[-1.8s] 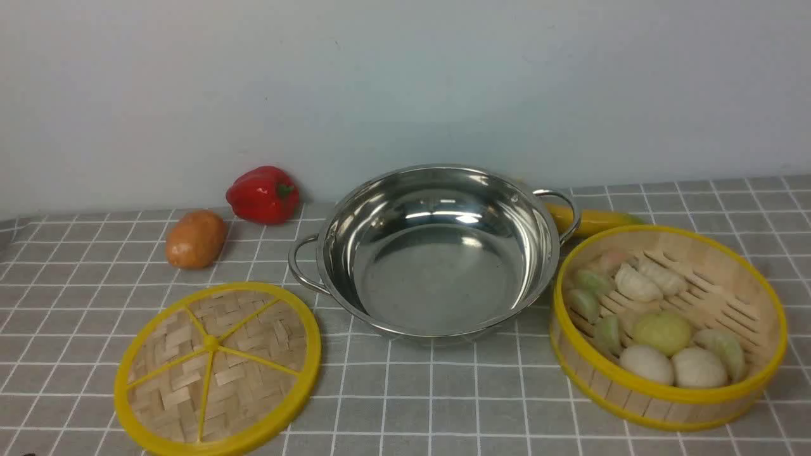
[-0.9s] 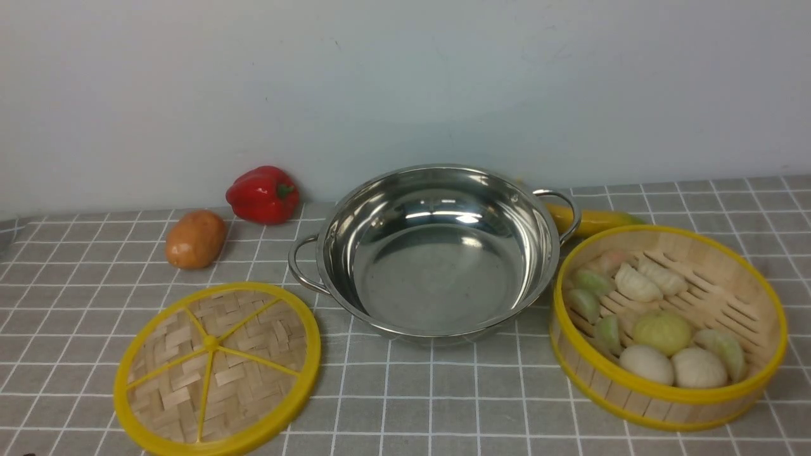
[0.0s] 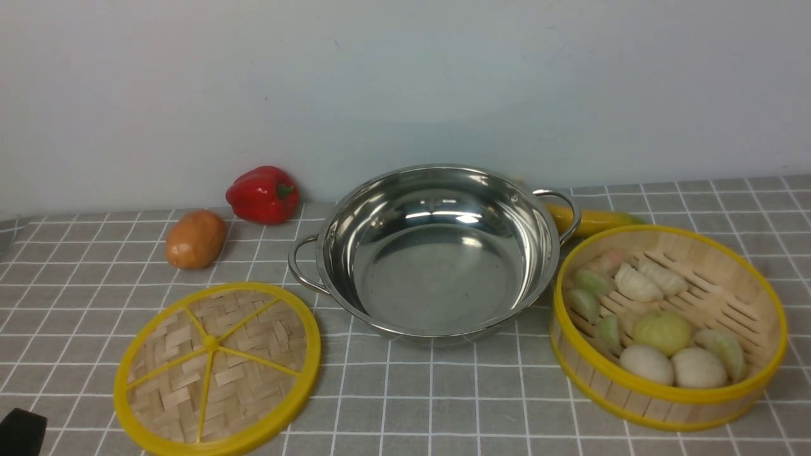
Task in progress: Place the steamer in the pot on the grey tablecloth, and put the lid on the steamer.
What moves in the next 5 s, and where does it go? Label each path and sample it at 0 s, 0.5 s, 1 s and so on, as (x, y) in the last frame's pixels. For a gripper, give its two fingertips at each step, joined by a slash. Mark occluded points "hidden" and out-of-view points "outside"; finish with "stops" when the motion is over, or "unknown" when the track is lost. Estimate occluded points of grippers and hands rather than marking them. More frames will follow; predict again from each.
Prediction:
bamboo steamer basket with dumplings: (669, 327) (669, 327) (669, 327) (669, 327) (669, 327) (669, 327) (675, 331) (698, 347) (667, 296) (514, 209) (437, 216)
robot's left gripper: (18, 438)/(30, 420) outside outside outside (40, 385)/(75, 382) (87, 362)/(118, 358) stops
robot's right gripper: outside outside outside outside (805, 291)/outside (772, 310)/(800, 312) (775, 312)/(802, 314) (782, 338)/(789, 338) outside (604, 171)/(611, 171) (515, 182)/(520, 181)

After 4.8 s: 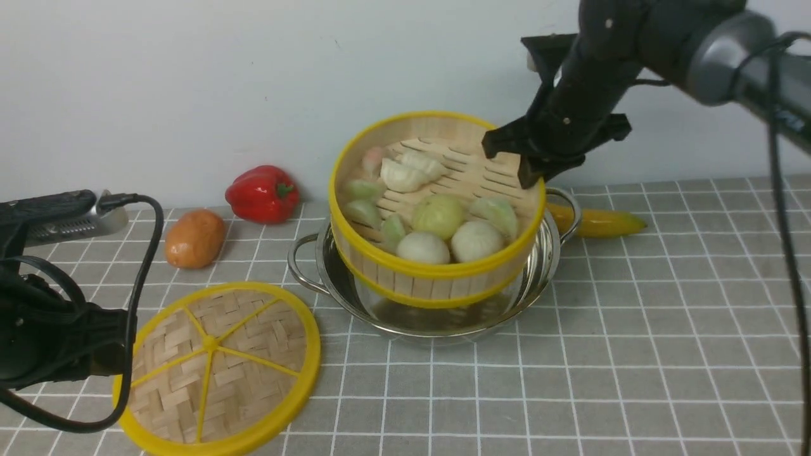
bamboo steamer basket with dumplings: (437, 209) (436, 226) (435, 242) (435, 252) stops
woven bamboo lid with yellow rim: (217, 367) (217, 367) (217, 367) (217, 367) (217, 367) (216, 367) (213, 365) (223, 280) (375, 194) (430, 224) (437, 237)
robot's left gripper: (88, 364)/(119, 360) (88, 360)/(119, 356) (87, 358)/(119, 354) (110, 328)/(139, 325) (163, 332)/(188, 328) (201, 337)/(222, 333) (215, 341)/(226, 340) (124, 227)/(137, 227) (390, 168)/(401, 172) (431, 193)/(441, 199) (438, 200)/(448, 205)
robot's right gripper: (524, 179)/(530, 179) (514, 211)/(520, 210) (512, 229)/(519, 229) (493, 207)/(530, 205) outside outside outside outside outside outside outside

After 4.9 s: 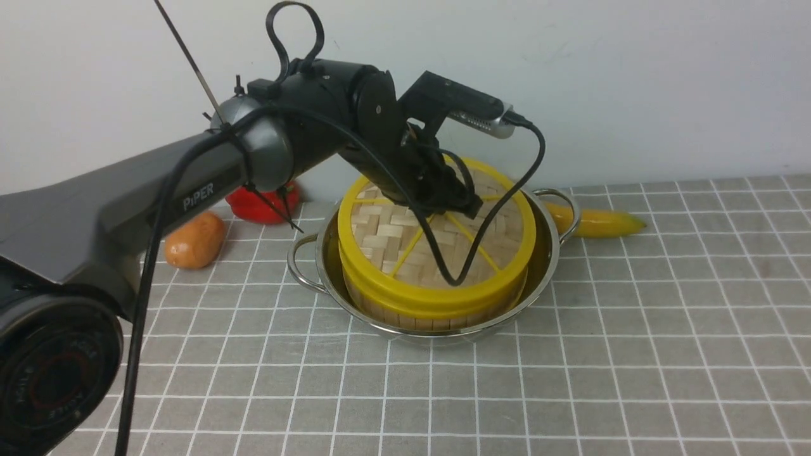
robot's left gripper: (437, 202)/(447, 207) (432, 201)/(442, 206) (427, 204)/(437, 208) (428, 204)/(438, 208) (436, 211)/(446, 216) (432, 210)/(449, 220) (295, 18)/(355, 53) (4, 92)/(4, 92) (40, 434)/(41, 435) (51, 442)/(53, 444) outside

